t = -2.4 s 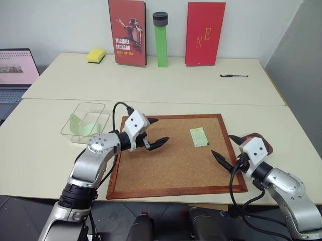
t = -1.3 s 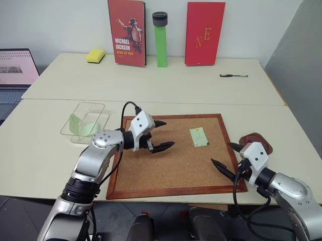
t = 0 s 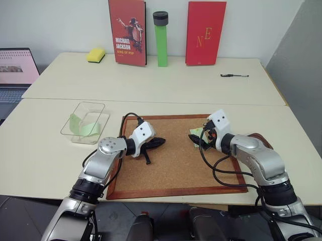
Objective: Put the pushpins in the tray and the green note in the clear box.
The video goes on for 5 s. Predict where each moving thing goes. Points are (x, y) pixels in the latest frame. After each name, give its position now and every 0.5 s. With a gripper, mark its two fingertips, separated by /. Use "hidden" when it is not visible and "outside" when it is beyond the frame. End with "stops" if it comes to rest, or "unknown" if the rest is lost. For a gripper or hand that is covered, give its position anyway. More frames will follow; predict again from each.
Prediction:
yellow pushpin: (197, 130) (197, 130) (197, 130) (196, 129) (195, 118) hidden hidden hidden (259, 147) stops
right gripper: (203, 125)/(188, 135) (200, 127)/(189, 133) (198, 129)/(194, 131) (197, 128)/(194, 129) (204, 120)/(203, 122) (244, 133)/(242, 134) (256, 143)/(254, 144) (252, 133)/(245, 139) (224, 137)/(215, 143) (214, 140)/(206, 144) (209, 142)/(205, 144)

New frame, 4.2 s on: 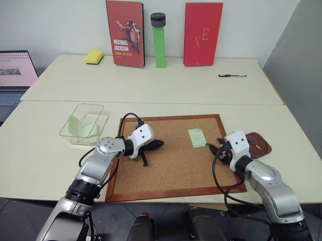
green pushpin: (208, 144) (207, 144) (206, 144) (207, 143) (225, 142) (255, 143) (251, 142) stops
right gripper: (217, 139)/(207, 144) (212, 140)/(206, 144) (207, 142)/(205, 144) (207, 141)/(205, 143) (226, 140)/(224, 142) (256, 141)/(254, 143) (253, 140)/(250, 142) (254, 132)/(247, 138) (208, 142)/(202, 148) (201, 141)/(196, 146) (198, 142)/(195, 146)

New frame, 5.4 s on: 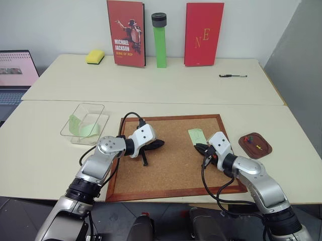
green paper note: (199, 137) (197, 134) (194, 125) (191, 116) (189, 107) (185, 102) (186, 104) (187, 105) (187, 107) (184, 109) (186, 110)
left gripper: (164, 142)/(165, 143) (164, 142)/(164, 143) (160, 135)/(161, 136) (166, 116)/(168, 125) (177, 97)/(182, 120) (192, 92)/(195, 114) (191, 104)/(191, 111) (191, 106)/(191, 108) (191, 110)/(191, 111) (188, 112)/(188, 113) (189, 113)/(190, 114)
right gripper: (196, 144)/(194, 146) (195, 136)/(193, 138) (197, 129)/(195, 131) (196, 118)/(194, 120) (196, 107)/(194, 109) (191, 103)/(189, 105) (192, 102)/(190, 104) (193, 99)/(190, 101) (206, 89)/(203, 91) (253, 131)/(249, 136) (262, 143)/(258, 149)

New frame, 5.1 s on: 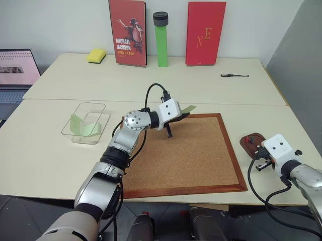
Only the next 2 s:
green paper note: (186, 110) (184, 109) (135, 84) (105, 104) (87, 122)
left gripper: (190, 113)/(190, 114) (187, 111)/(187, 113) (133, 90)/(133, 92) (104, 105)/(105, 106) (85, 117)/(86, 118)
right gripper: (262, 144)/(258, 150) (262, 139)/(254, 150) (202, 110)/(192, 126) (183, 109)/(175, 126) (170, 110)/(162, 128)

